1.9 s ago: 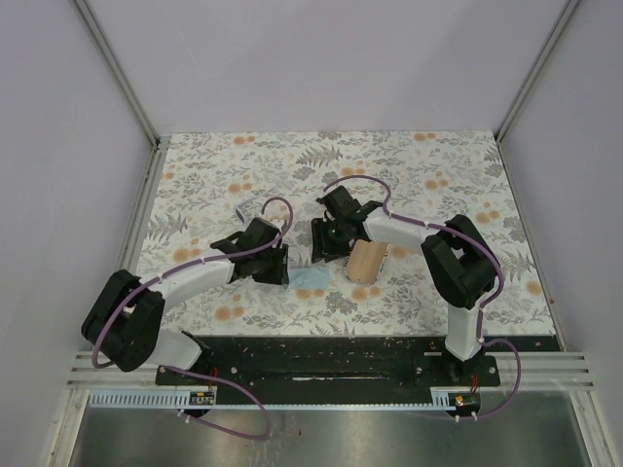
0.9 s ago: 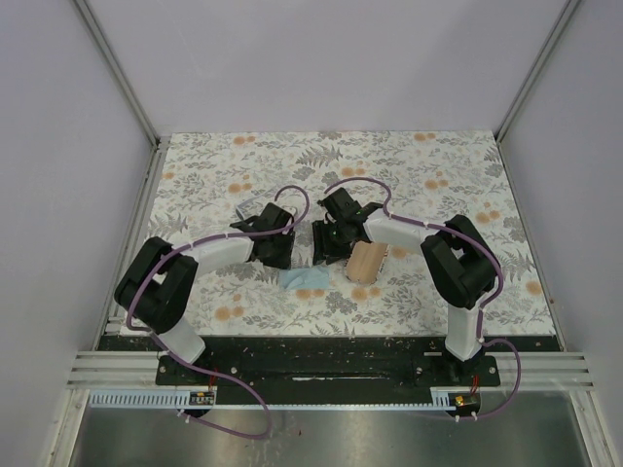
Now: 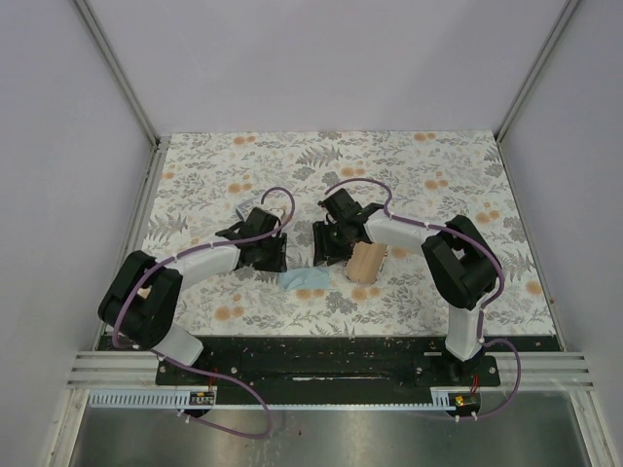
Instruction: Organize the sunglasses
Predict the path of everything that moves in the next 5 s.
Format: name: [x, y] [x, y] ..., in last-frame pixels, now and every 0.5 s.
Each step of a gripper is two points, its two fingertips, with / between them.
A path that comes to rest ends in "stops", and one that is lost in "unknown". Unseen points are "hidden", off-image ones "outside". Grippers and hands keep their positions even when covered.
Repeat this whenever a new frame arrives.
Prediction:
robot's left gripper: [276, 268]/[285, 269] [286, 267]/[286, 267] [300, 278]/[300, 278] [281, 274]/[293, 278] [286, 275]/[294, 278] [289, 279]/[289, 279] [295, 266]/[295, 266] [292, 290]/[292, 290] [287, 269]/[287, 269] [289, 262]/[289, 262] [287, 259]/[287, 259]

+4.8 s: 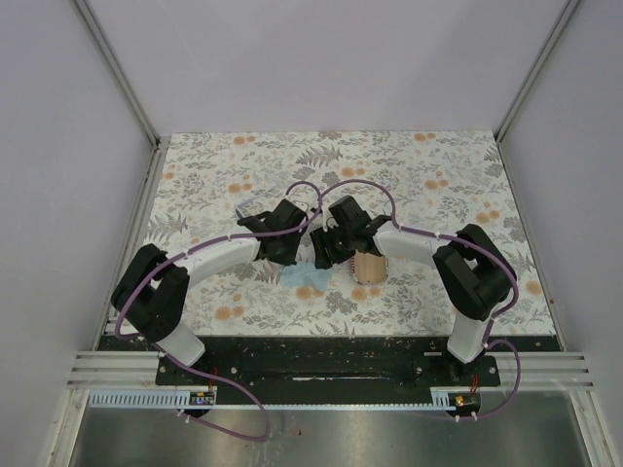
light blue cleaning cloth: [306, 275] [304, 274] [303, 273] [306, 268] [320, 262] [342, 261] [364, 261] [367, 261] [372, 261] [374, 260] [377, 258]
robot's left gripper: [288, 260]/[288, 260] [288, 258]/[288, 258] [287, 257]/[287, 257] [290, 254]/[290, 254] [314, 233]/[314, 233] [359, 230]/[359, 230] [370, 238]/[370, 238] [379, 235]/[379, 235] [383, 232]/[383, 232] stops
robot's right gripper: [316, 266]/[329, 259] [318, 270]/[328, 265] [325, 267]/[325, 267] [322, 268]/[322, 268] [331, 267]/[331, 267] [362, 268]/[362, 268] [379, 268]/[379, 268] [384, 268]/[384, 268] [388, 270]/[388, 270] [390, 267]/[399, 268] [393, 259]/[402, 260]

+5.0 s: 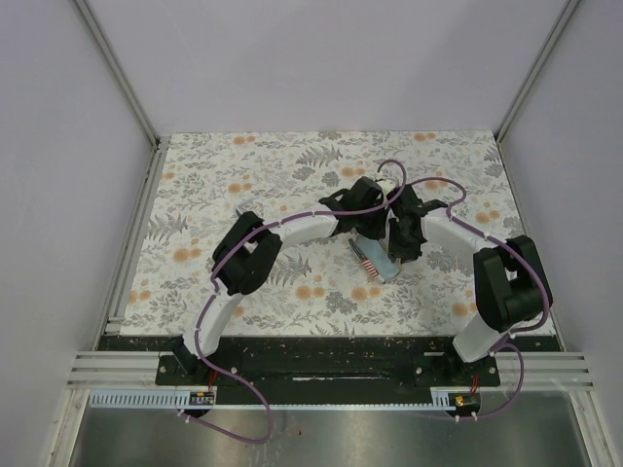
light blue cleaning cloth: [378, 258] [365, 257] [352, 256] [332, 259] [301, 268] [293, 271] [273, 277] [264, 279] stops
flag-print glasses case: [376, 257] [363, 256] [350, 255] [330, 257] [298, 266] [290, 269] [270, 276] [259, 279] stops
white-framed sunglasses: [256, 218] [256, 218] [256, 218] [256, 218] [256, 218] [256, 218] [257, 219] [273, 214] [308, 224] [322, 239] [326, 254]
robot's left gripper: [384, 235]/[384, 235] [376, 231]/[381, 234] [349, 188]/[358, 190] [272, 220]/[286, 218] [228, 227]/[255, 213] [237, 222]/[252, 213] [244, 218]/[247, 216] [261, 213]/[262, 212] [306, 218]/[308, 217] [323, 231]/[325, 231] [338, 251]/[340, 252]
robot's right gripper: [393, 260]/[401, 261] [387, 261]/[388, 261] [377, 266]/[377, 266] [345, 271]/[345, 271] [313, 281]/[313, 281] [305, 285]/[305, 285] [284, 291]/[286, 291] [281, 277]/[294, 277] [331, 260]/[341, 261] [349, 277]/[349, 277] [350, 274]/[350, 274]

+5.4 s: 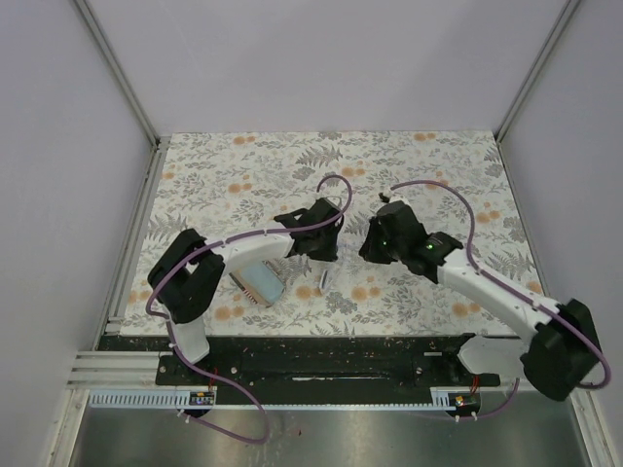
white-framed sunglasses: [329, 266] [326, 268] [325, 270] [325, 273] [325, 277] [332, 278] [340, 274] [344, 273] [346, 274] [334, 268] [291, 261]
robot's left gripper: [332, 258]/[334, 258] [325, 259]/[327, 259] [331, 260]/[334, 260] [327, 271]/[329, 271] [329, 272]/[331, 272] [339, 274]/[341, 274] [345, 264]/[346, 264] [349, 262]/[351, 262] [342, 264]/[353, 263] [282, 242]/[303, 235] [209, 279]/[227, 259]
robot's right gripper: [361, 252]/[363, 252] [371, 245]/[371, 245] [334, 274]/[334, 274] [373, 240]/[373, 240] [351, 278]/[351, 278] [343, 278]/[344, 278] [352, 279]/[363, 281] [343, 271]/[352, 274] [346, 272]/[349, 273] [342, 273]/[346, 274] [285, 260]/[288, 259]

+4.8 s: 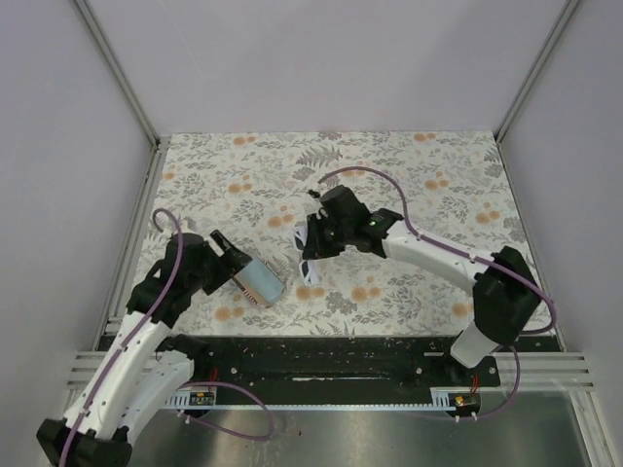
light blue cleaning cloth: [263, 278] [261, 278] [261, 278] [271, 274] hidden hidden hidden hidden [285, 254] [286, 255] [292, 254]
flag-print glasses case: [257, 279] [257, 279] [259, 280] [267, 273] [275, 264] [275, 257] [278, 252] [282, 250] [283, 250] [286, 251] [290, 250]
white-framed sunglasses: [305, 255] [260, 275] [266, 278] [276, 274] [281, 266] [283, 258] [286, 253] [292, 252] [297, 251] [298, 247] [296, 243]
robot's left gripper: [228, 274]/[249, 257] [204, 296]/[220, 275] [213, 293]/[226, 276] [239, 283]/[248, 273] [248, 269]/[256, 262] [249, 262]/[257, 255] [252, 256]/[260, 249] [255, 248]/[263, 242] [259, 241]/[266, 236] [263, 243]/[270, 238] [267, 248]/[273, 243]
robot's right gripper: [304, 256]/[307, 255] [259, 276]/[262, 274] [266, 278]/[268, 275] [274, 276]/[277, 274] [277, 271]/[280, 269] [273, 261]/[275, 260] [275, 255]/[276, 255] [281, 258]/[283, 257] [289, 247]/[291, 247] [297, 248]/[298, 249] [288, 238]/[289, 239]

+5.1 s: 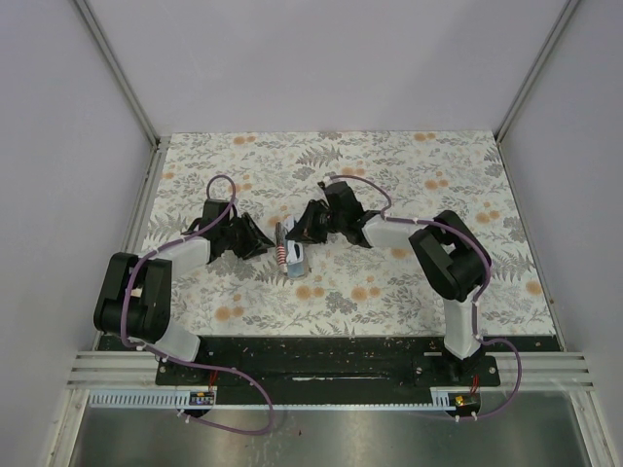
white-framed sunglasses: [295, 242] [299, 249] [299, 250] [300, 254] [300, 255] [301, 255] [301, 256] [301, 255] hidden hidden hidden
robot's left gripper: [267, 249]/[273, 244] [268, 249]/[274, 245] [271, 248]/[277, 243] [276, 244]/[282, 240] [275, 244]/[281, 240] [280, 238]/[285, 235] [287, 235]/[287, 234] [296, 234]/[296, 234] [306, 264]/[306, 264] [296, 241]/[297, 241] [239, 234]/[269, 233]
robot's right gripper: [287, 237]/[288, 238] [289, 246]/[290, 247] [289, 248]/[290, 249] [291, 252]/[299, 254] [301, 245]/[310, 247] [315, 257]/[316, 258] [312, 258]/[312, 258] [311, 257]/[311, 257] [311, 257]/[311, 257] [319, 248]/[324, 250] [351, 232]/[377, 233]

